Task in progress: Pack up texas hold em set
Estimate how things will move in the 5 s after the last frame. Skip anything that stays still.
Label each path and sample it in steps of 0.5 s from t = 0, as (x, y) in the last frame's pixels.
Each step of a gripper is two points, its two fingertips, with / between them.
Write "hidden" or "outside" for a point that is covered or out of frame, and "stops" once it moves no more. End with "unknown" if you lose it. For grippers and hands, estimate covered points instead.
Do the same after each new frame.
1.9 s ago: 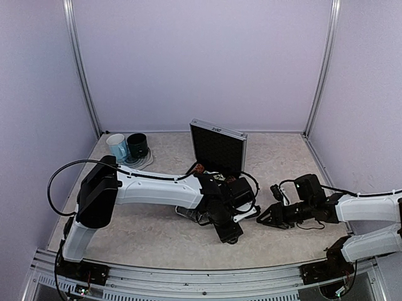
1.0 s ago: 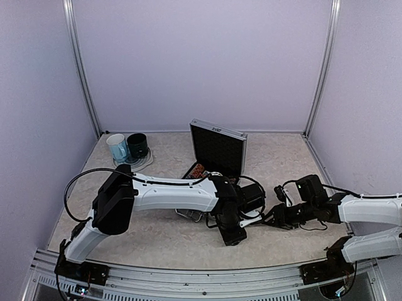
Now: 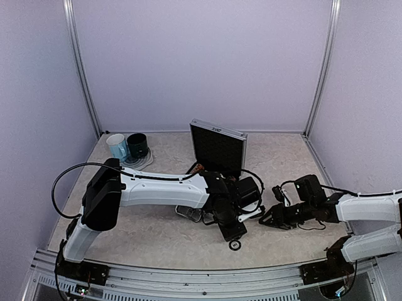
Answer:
black poker chip: (235, 245) hidden hidden hidden hidden hidden hidden (234, 237) (234, 237) hidden hidden
robot's left gripper: (232, 228)/(238, 240) (231, 231)/(239, 250) (232, 239)/(238, 253) (233, 241)/(237, 253) (233, 240)/(237, 251) (233, 230)/(237, 241) (235, 225)/(240, 235) (236, 219)/(243, 230) (234, 224)/(242, 239) (231, 233)/(238, 248) (231, 234)/(236, 247)
robot's right gripper: (260, 221)/(265, 223) (260, 221)/(266, 223) (261, 222)/(267, 224) (261, 222)/(267, 224) (261, 222)/(267, 224) (259, 223)/(265, 225) (249, 225)/(254, 228) (247, 221)/(251, 224) (258, 214)/(263, 216) (261, 217)/(267, 219) (261, 218)/(267, 220)

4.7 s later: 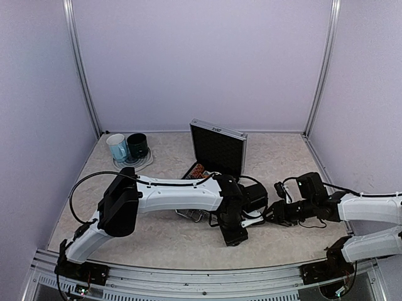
robot's left gripper: (230, 233)/(236, 247) (231, 236)/(236, 246) (232, 236)/(236, 245) (226, 235)/(230, 244) (217, 223)/(225, 237) (187, 209)/(206, 225) (161, 187)/(184, 198) (164, 190)/(186, 201) stops
robot's right gripper: (260, 217)/(266, 219) (261, 218)/(267, 220) (261, 219)/(267, 221) (258, 220)/(264, 222) (250, 220)/(256, 221) (223, 216)/(233, 213) (214, 228)/(227, 219) (219, 231)/(230, 221) (218, 231)/(227, 223) stops

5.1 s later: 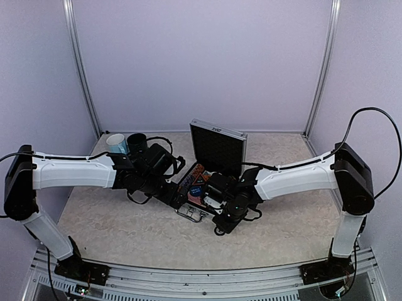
robot's left gripper: (165, 189)/(187, 200) (166, 187)/(188, 198) (165, 186)/(187, 197) (162, 182)/(184, 192) (157, 179)/(180, 189) stops
robot's right gripper: (220, 230)/(226, 224) (221, 236)/(229, 228) (217, 238)/(225, 229) (208, 242)/(215, 233) (199, 244)/(207, 233) (203, 245)/(211, 233) (205, 246)/(212, 234) stops

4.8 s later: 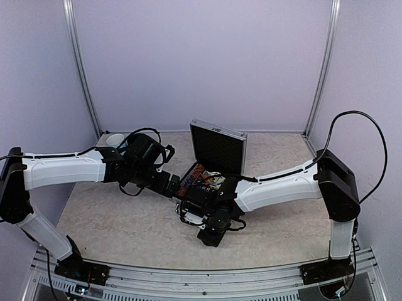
robot's left gripper: (157, 179)/(179, 188) (156, 177)/(179, 186) (156, 177)/(178, 186) (180, 218)/(198, 236) (194, 241)/(207, 260) (194, 246)/(203, 261) (196, 248)/(202, 260) (196, 248)/(203, 260) (195, 248)/(202, 259) (196, 248)/(201, 257) (198, 240)/(205, 250)
robot's right gripper: (206, 244)/(211, 236) (207, 243)/(211, 235) (209, 244)/(215, 235) (227, 224)/(239, 212) (232, 217)/(249, 204) (230, 219)/(247, 206) (229, 219)/(246, 206) (230, 220)/(246, 208) (229, 220)/(246, 208) (230, 222)/(247, 210) (231, 222)/(249, 211)

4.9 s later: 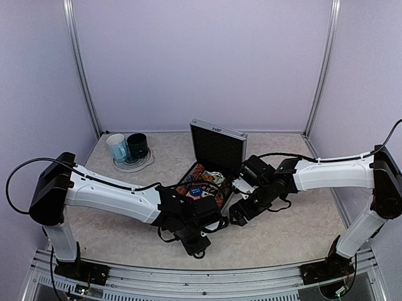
robot's left gripper: (198, 241)/(204, 250) (196, 239)/(206, 258) (197, 245)/(204, 261) (197, 248)/(203, 262) (197, 250)/(203, 261) (198, 249)/(202, 259) (196, 244)/(201, 254) (200, 226)/(206, 236) (205, 216)/(212, 225) (207, 214)/(214, 222) (207, 214)/(214, 222)
robot's right gripper: (231, 221)/(248, 211) (231, 222)/(248, 212) (232, 224)/(249, 214) (233, 224)/(250, 214) (233, 224)/(250, 214) (232, 225)/(250, 214) (232, 225)/(249, 215) (227, 218)/(242, 212) (220, 209)/(231, 208) (214, 211)/(222, 212) (212, 214)/(218, 215)

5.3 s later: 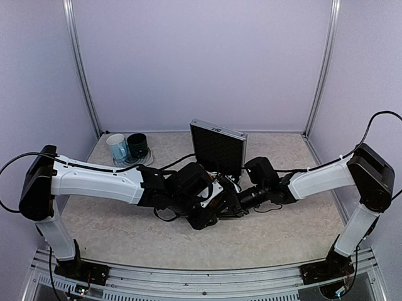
robot's left gripper: (208, 214)/(215, 222) (208, 215)/(215, 223) (208, 215)/(215, 223) (208, 215)/(216, 224) (207, 218)/(220, 232) (215, 225)/(226, 238) (217, 226)/(227, 239) (217, 228)/(224, 237) (209, 233)/(215, 242) (209, 233)/(215, 242) (208, 229)/(217, 242)
robot's right gripper: (211, 214)/(215, 216) (210, 216)/(212, 217) (211, 217)/(212, 217) (217, 220)/(217, 220) (226, 213)/(236, 212) (242, 210)/(253, 210) (246, 213)/(256, 213) (245, 213)/(256, 213) (245, 213)/(255, 213) (244, 213)/(253, 213) (242, 215)/(252, 215)

